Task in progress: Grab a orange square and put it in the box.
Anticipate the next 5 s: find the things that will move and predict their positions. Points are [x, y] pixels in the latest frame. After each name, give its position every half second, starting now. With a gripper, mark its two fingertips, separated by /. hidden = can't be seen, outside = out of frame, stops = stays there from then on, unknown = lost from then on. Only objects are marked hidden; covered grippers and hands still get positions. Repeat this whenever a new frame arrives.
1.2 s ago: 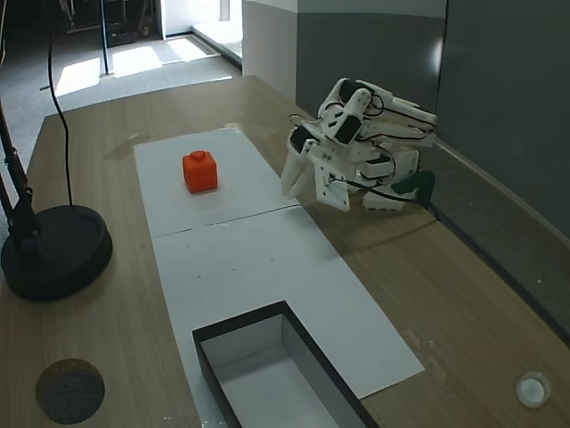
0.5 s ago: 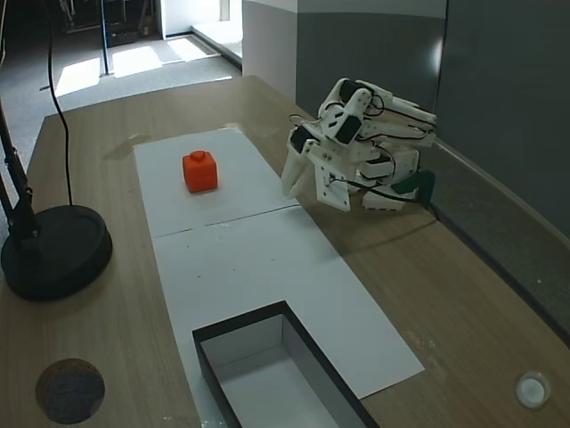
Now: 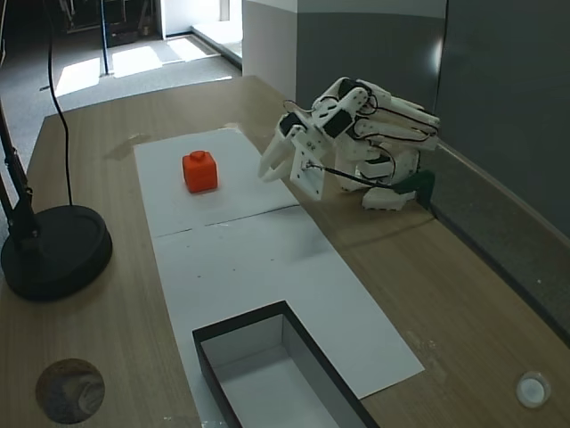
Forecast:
orange cube block: [199, 171] [199, 171] [199, 171] [200, 171] [201, 172] [198, 146] [270, 215] [302, 297] [295, 307] [276, 329] [278, 367]
white robot gripper: [260, 177]/[265, 180] [220, 98]/[245, 140] [186, 137]/[220, 159] [180, 161]/[215, 176] [190, 167]/[214, 175] [191, 140]/[228, 151] [278, 214]/[295, 211] [313, 302]/[323, 289] [305, 310]/[317, 298] [285, 331]/[301, 317] [243, 286]/[263, 282]

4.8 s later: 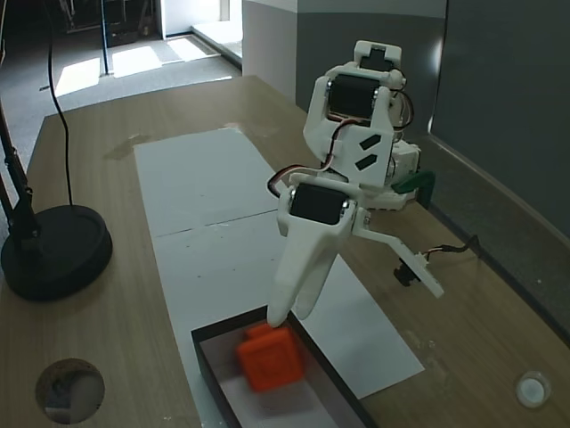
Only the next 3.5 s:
orange cube block: [270, 357] [289, 383] stops
white robot gripper: [273, 325]/[301, 317] [199, 226]/[206, 228] [262, 0]/[265, 5] [308, 35]/[308, 41] [272, 62]/[274, 70] [276, 113]/[280, 119] [281, 164]/[287, 168] [284, 194]/[290, 198]

